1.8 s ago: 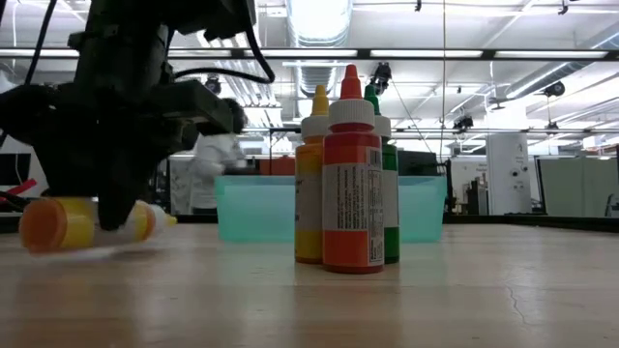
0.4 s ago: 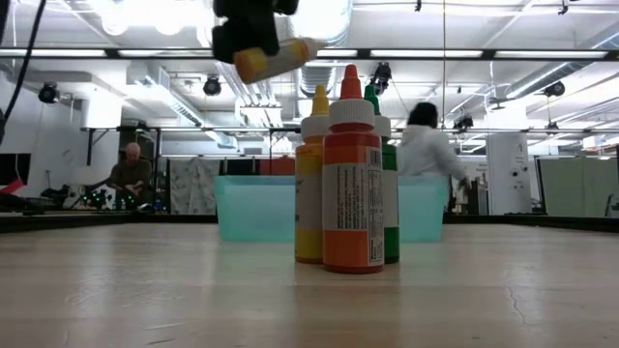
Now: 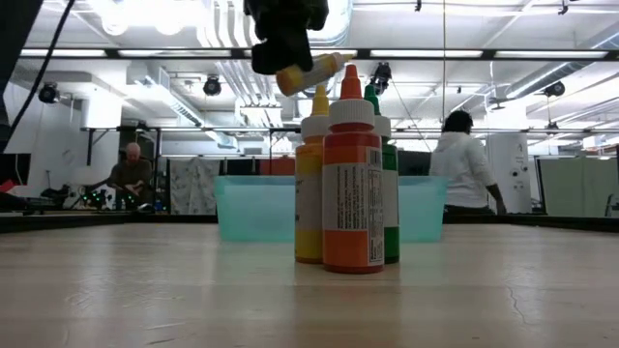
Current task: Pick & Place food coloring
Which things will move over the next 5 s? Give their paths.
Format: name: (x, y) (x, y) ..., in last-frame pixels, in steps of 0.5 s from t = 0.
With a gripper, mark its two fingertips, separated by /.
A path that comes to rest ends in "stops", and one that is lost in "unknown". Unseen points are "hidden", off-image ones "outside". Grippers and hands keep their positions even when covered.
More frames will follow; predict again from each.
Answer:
yellow food coloring bottle: (311, 73) (325, 72) (330, 55) (331, 52) (330, 41) (330, 25) (327, 15) (323, 5) (319, 0) stops
robot's left gripper: (301, 81)/(305, 70) (315, 79)/(319, 67) (321, 63)/(326, 50) (322, 59)/(325, 45) (323, 51)/(326, 38) (319, 35)/(320, 21) (320, 29)/(321, 15) (320, 8)/outside outside stops

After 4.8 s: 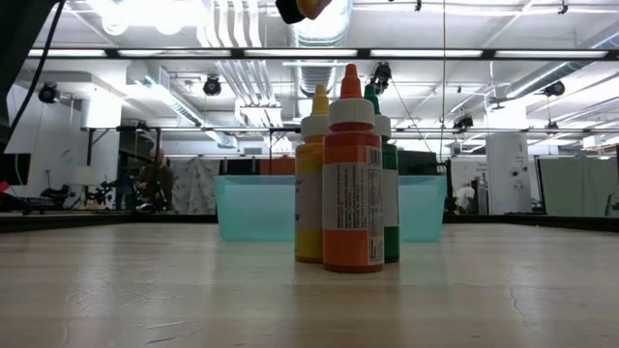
yellow food coloring bottle: (319, 0) (319, 0) (319, 0) (320, 0) (335, 8) (362, 40) (370, 89) (373, 117) hidden hidden hidden
robot's left gripper: (322, 0)/outside (322, 1)/outside (322, 0)/outside (322, 0)/outside (317, 16)/outside (309, 21)/outside (300, 6)/outside (293, 24)/(291, 0) (275, 31)/(273, 8) stops
robot's right gripper: outside outside outside outside outside (367, 14)/(369, 24) (376, 61)/(380, 68) (371, 112)/(376, 116) (378, 153)/(383, 154) (378, 164)/(383, 166) (379, 172)/(385, 173)

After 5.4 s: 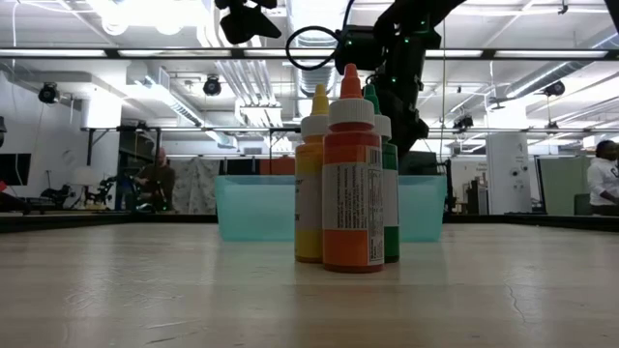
robot's left gripper: (276, 32)/(274, 8) (276, 33)/(274, 10) (276, 33)/(275, 10) (276, 34)/(275, 11) (271, 45)/(273, 26) (253, 60)/(252, 52) (224, 103)/(224, 97) (212, 126)/(215, 115) (225, 135)/(232, 126) (206, 152)/(212, 145) (193, 174)/(204, 167)
robot's right gripper: (377, 171)/(385, 174) (373, 134)/(381, 139) (375, 73)/(378, 80) (380, 59)/(381, 60) (379, 58)/(379, 58) (373, 49)/(373, 49) (372, 50)/(372, 50) (388, 16)/(388, 16) outside outside outside

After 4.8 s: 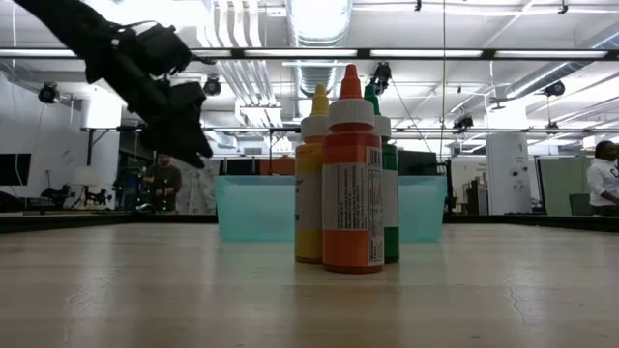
translucent teal plastic bin: (331, 208) (331, 208) (331, 208) (331, 208) (331, 208) (340, 208) stops
robot's left gripper: (203, 161)/(212, 153) (197, 174)/(210, 170) (198, 183)/(213, 181) (212, 202)/(227, 201) (217, 222)/(233, 221) (230, 224)/(247, 224) (230, 224)/(245, 224) (233, 224)/(242, 224) (237, 223)/(241, 223) (245, 192)/(249, 192) (263, 80)/(266, 77)

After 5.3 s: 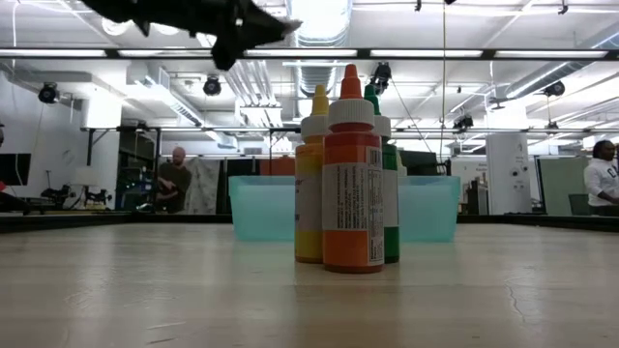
pink food coloring bottle: (282, 29) hidden hidden hidden hidden hidden hidden hidden hidden (334, 0) (342, 13)
robot's left gripper: (284, 31)/(285, 26) outside outside outside outside outside outside outside outside (284, 19)/outside (270, 35)/(271, 18)

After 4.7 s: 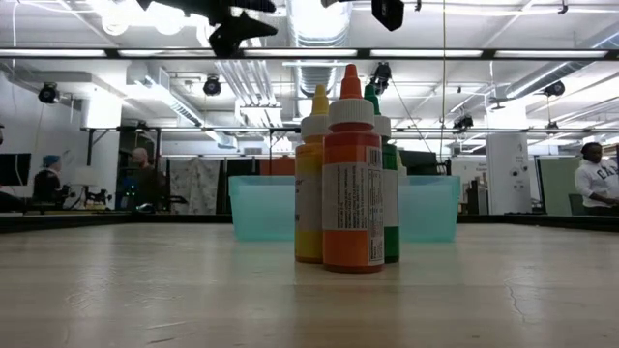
pink food coloring bottle: (334, 0) (346, 19) (347, 49) (339, 84) hidden hidden hidden hidden hidden hidden hidden
robot's left gripper: (275, 28)/(275, 10) (270, 36)/(271, 20) (270, 38)/(271, 21) (269, 39)/(271, 23) (269, 41)/(271, 26) stops
robot's right gripper: outside outside/(345, 4) (338, 42)/(339, 47) (335, 88)/(336, 91) (334, 143)/(335, 145) (336, 179)/(337, 180) (328, 186)/(329, 187) (319, 190)/(319, 191) (312, 190)/(313, 191) (313, 198)/(313, 198) (315, 210)/(316, 210)

